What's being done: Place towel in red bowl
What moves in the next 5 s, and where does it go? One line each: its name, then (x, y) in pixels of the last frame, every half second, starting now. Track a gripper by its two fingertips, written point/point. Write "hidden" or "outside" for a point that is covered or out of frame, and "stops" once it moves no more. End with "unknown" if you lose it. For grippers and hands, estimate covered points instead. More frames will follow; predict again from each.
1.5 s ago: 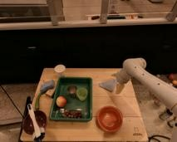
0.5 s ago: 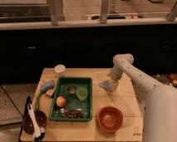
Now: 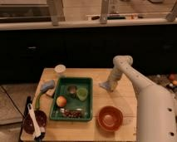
light blue towel: (108, 86) (109, 87) (109, 88) (110, 90) (111, 91) (111, 93) (112, 94) (113, 96) (112, 98) (112, 100) (112, 103)
robot's right gripper: (111, 89)/(110, 85) (111, 87)/(111, 86) (114, 88)/(113, 87) (114, 87)/(114, 86) (115, 88)/(114, 87) (116, 90)/(115, 89) (117, 93)/(117, 92) (118, 97)/(118, 96) (119, 100)/(118, 99) (119, 104)/(118, 103) (118, 108)/(117, 107)

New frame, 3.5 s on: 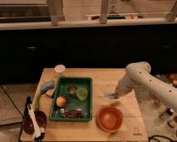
light blue towel: (113, 96) (112, 98) (112, 100) (112, 103) (111, 105) (111, 107) (111, 110) (110, 112) (110, 114) (109, 117) (109, 119)
robot's right gripper: (118, 97)/(118, 96) (119, 100)/(118, 99) (119, 104)/(118, 103) (118, 108)/(117, 107) (116, 112)/(116, 111) (115, 115)/(114, 114) (114, 117)/(111, 114) (119, 122)/(107, 111) (121, 124)/(107, 109) (118, 121)/(111, 114) (121, 126)/(107, 111)

